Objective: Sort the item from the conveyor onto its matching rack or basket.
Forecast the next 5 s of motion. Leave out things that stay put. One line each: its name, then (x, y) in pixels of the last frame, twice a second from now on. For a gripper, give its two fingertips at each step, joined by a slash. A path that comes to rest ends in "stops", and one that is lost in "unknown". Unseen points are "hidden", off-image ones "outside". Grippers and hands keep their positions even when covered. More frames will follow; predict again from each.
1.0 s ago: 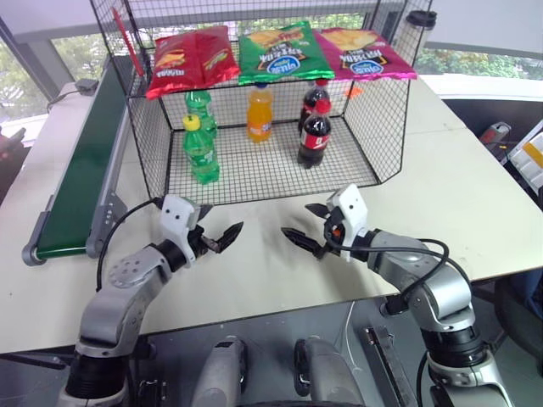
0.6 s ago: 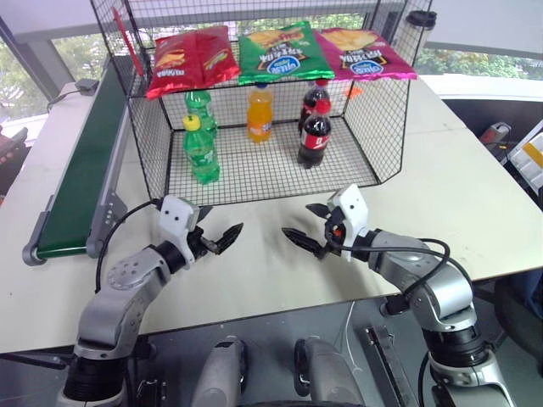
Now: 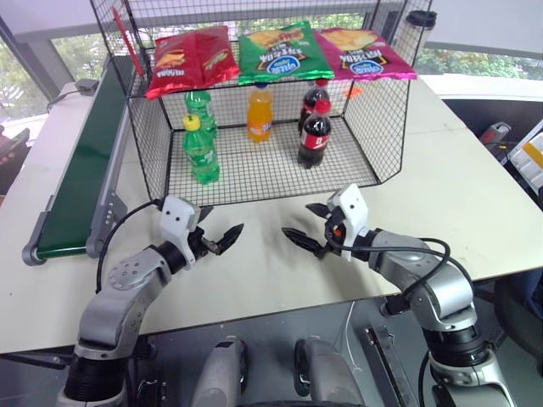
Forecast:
orange soda bottle with blue cap: hidden hidden hidden (96, 67) (83, 90) (72, 115) (55, 149) (37, 190) (44, 186) (116, 163) (203, 178)
left gripper: (214, 206)/(244, 224) (214, 205)/(245, 223) (212, 204)/(244, 222) (186, 198)/(220, 214) (96, 188)/(138, 195) (53, 204)/(96, 209) (38, 203)/(85, 204) (44, 202)/(90, 203) (66, 193)/(103, 199) (138, 181)/(166, 194) (216, 198)/(236, 219)
right gripper: (282, 228)/(305, 206) (281, 228)/(304, 206) (280, 227)/(303, 204) (275, 227)/(297, 201) (261, 235)/(278, 196) (257, 237)/(272, 196) (258, 239)/(273, 197) (260, 239)/(273, 198) (261, 238)/(275, 198) (260, 234)/(274, 193) (257, 224)/(274, 185)

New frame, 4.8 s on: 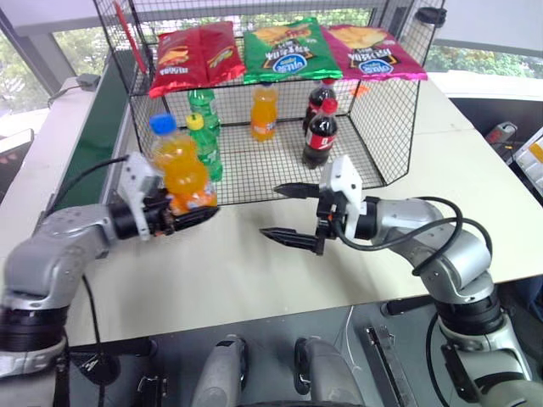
orange soda bottle with blue cap: (182, 169) (234, 192) (255, 199) (264, 200) (266, 199) (270, 187) (275, 160) (276, 145) (275, 147) (277, 150) (278, 150)
left gripper: (196, 189)/(220, 209) (246, 210)/(260, 234) (266, 217)/(276, 241) (275, 218)/(283, 243) (276, 212)/(285, 243) (261, 201)/(277, 236) (238, 187)/(262, 213) (232, 182)/(260, 204) (234, 183)/(263, 204) (235, 182)/(263, 203) (231, 188)/(260, 208)
right gripper: (259, 230)/(273, 189) (255, 215)/(274, 178) (250, 210)/(271, 175) (248, 206)/(267, 178) (251, 203)/(268, 180) (255, 191)/(272, 169) (261, 160)/(281, 145) (263, 143)/(285, 131) (260, 136)/(287, 122) (260, 129)/(291, 114) (269, 159)/(297, 138)

